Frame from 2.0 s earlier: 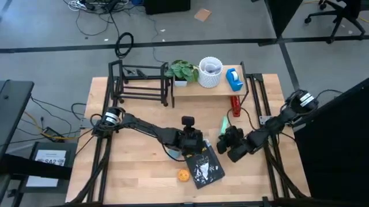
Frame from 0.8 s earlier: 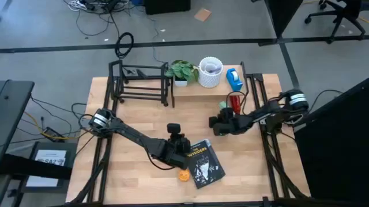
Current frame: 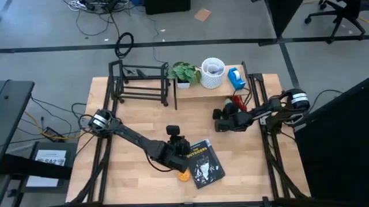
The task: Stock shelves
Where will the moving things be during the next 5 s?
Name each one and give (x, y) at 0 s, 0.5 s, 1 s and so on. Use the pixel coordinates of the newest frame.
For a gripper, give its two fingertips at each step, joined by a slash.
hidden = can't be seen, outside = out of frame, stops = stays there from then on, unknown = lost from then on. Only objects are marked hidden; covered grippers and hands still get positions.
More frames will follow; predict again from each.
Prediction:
left gripper: (185, 146)/(187, 151) (183, 146)/(187, 152) (183, 146)/(187, 152) (183, 146)/(187, 152) (183, 141)/(187, 152) (165, 152)/(171, 160) (169, 150)/(173, 159) (173, 148)/(174, 159) (175, 147)/(174, 158) (180, 139)/(178, 150) (190, 110)/(190, 121)
right gripper: (227, 110)/(233, 108) (231, 110)/(236, 107) (229, 110)/(235, 107) (225, 109)/(232, 108) (232, 112)/(240, 109) (212, 149)/(217, 146) (208, 151)/(212, 148) (204, 153)/(207, 150) (201, 154)/(204, 151) (201, 154)/(204, 151) (205, 155)/(207, 152)

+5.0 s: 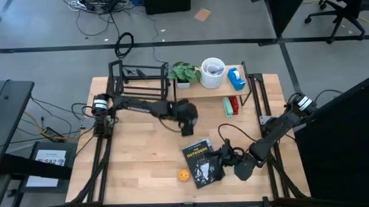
left gripper: (190, 110)/(190, 121) (190, 103)/(193, 113) (189, 102)/(194, 110) (188, 102)/(194, 110) (187, 101)/(195, 109) (183, 114)/(188, 121) (174, 147)/(170, 153) (166, 153)/(164, 156) (161, 163)/(160, 166) (156, 171)/(156, 173) (155, 172)/(155, 174)
right gripper: (205, 155)/(207, 152) (206, 154)/(208, 151) (206, 154)/(208, 151) (206, 154)/(208, 151) (206, 154)/(208, 151) (201, 161)/(201, 157) (188, 179)/(186, 171) (181, 180)/(182, 169) (183, 182)/(181, 169) stops

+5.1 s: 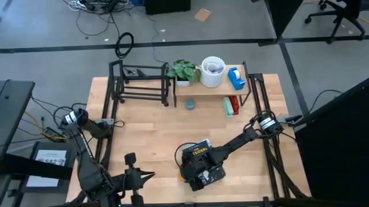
round orange container: (183, 175) (181, 167) (197, 122) hidden hidden hidden (207, 105) stops
black Outsiders book: (204, 164) (204, 164) (204, 164) (204, 164) (204, 164) (204, 164) (204, 164) (204, 164) (202, 164) (193, 162) (182, 141)
left gripper: (155, 172)/(155, 174) (155, 171)/(155, 174) (155, 171)/(155, 174) (153, 173)/(153, 176) (153, 173)/(153, 175) (155, 169)/(155, 172) (163, 159)/(163, 162) (182, 151)/(182, 157) (186, 154)/(185, 159) (186, 153)/(185, 155) (176, 135)/(175, 137)
right gripper: (185, 180)/(182, 170) (183, 172)/(180, 162) (195, 127)/(198, 117) (202, 116)/(210, 109) (202, 109)/(212, 103) (205, 124)/(214, 117) (212, 152)/(217, 145) (213, 153)/(217, 150) (210, 162)/(214, 157) (205, 165)/(209, 161) (206, 166)/(209, 161)

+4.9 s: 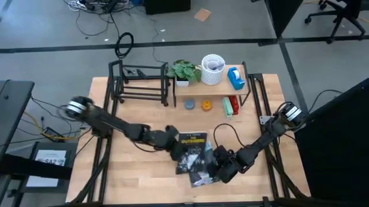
black Outsiders book: (191, 152) (144, 97) (150, 90) (156, 83) (162, 77) (165, 78) stops
blue and grey book: (202, 164) (202, 164) (200, 164) (199, 165) (198, 165) (198, 165) (198, 165) (198, 165) (198, 165) (190, 166) (176, 161)
left gripper: (185, 144)/(184, 147) (137, 97)/(138, 99) (145, 90)/(147, 91) (154, 82)/(156, 83) (161, 76)/(163, 76) (164, 76)/(166, 76) (165, 74)/(169, 75) (163, 69)/(171, 72) (154, 129)/(158, 139) (156, 155)/(159, 161) (163, 155)/(162, 162)
right gripper: (206, 166)/(209, 161) (206, 166)/(209, 161) (204, 165)/(208, 160) (203, 164)/(206, 160) (202, 163)/(205, 159) (202, 163)/(205, 159) (202, 163)/(206, 159) (203, 164)/(206, 160) (205, 166)/(208, 162) (198, 174)/(201, 170) (186, 166)/(189, 162)

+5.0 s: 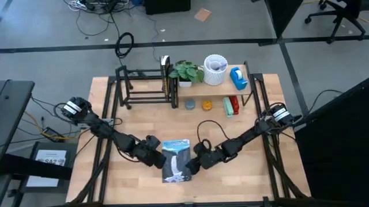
blue and grey book: (176, 161) (183, 163) (188, 165) (183, 165) (178, 160) (174, 155) (158, 122) (141, 73) (151, 74) (160, 78) (164, 78)
left gripper: (163, 155)/(162, 162) (170, 156)/(170, 164) (175, 155)/(174, 163) (174, 154)/(173, 162) (174, 154)/(172, 160) (171, 151)/(169, 154) (154, 122)/(154, 125) (140, 81)/(143, 82) (151, 81)/(153, 82) (159, 83)/(161, 84) (162, 81)/(165, 82)

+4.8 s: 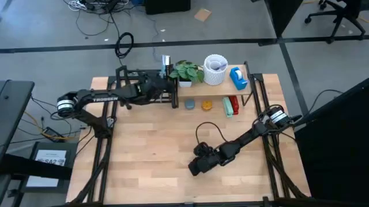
left gripper: (162, 82)/(164, 83) (161, 80)/(167, 82) (157, 74)/(164, 78) (158, 113)/(162, 117) (161, 146)/(162, 150) (167, 154)/(168, 157) (169, 154)/(170, 158) (173, 155)/(174, 158) (177, 151)/(178, 154) stops
right gripper: (189, 167)/(191, 163) (189, 167)/(191, 163) (189, 167)/(191, 163) (185, 163)/(187, 158) (189, 144)/(192, 138) (221, 77)/(226, 71) (226, 70)/(234, 64) (224, 70)/(230, 64) (224, 66)/(229, 60) (224, 60)/(232, 53) (221, 60)/(227, 56)

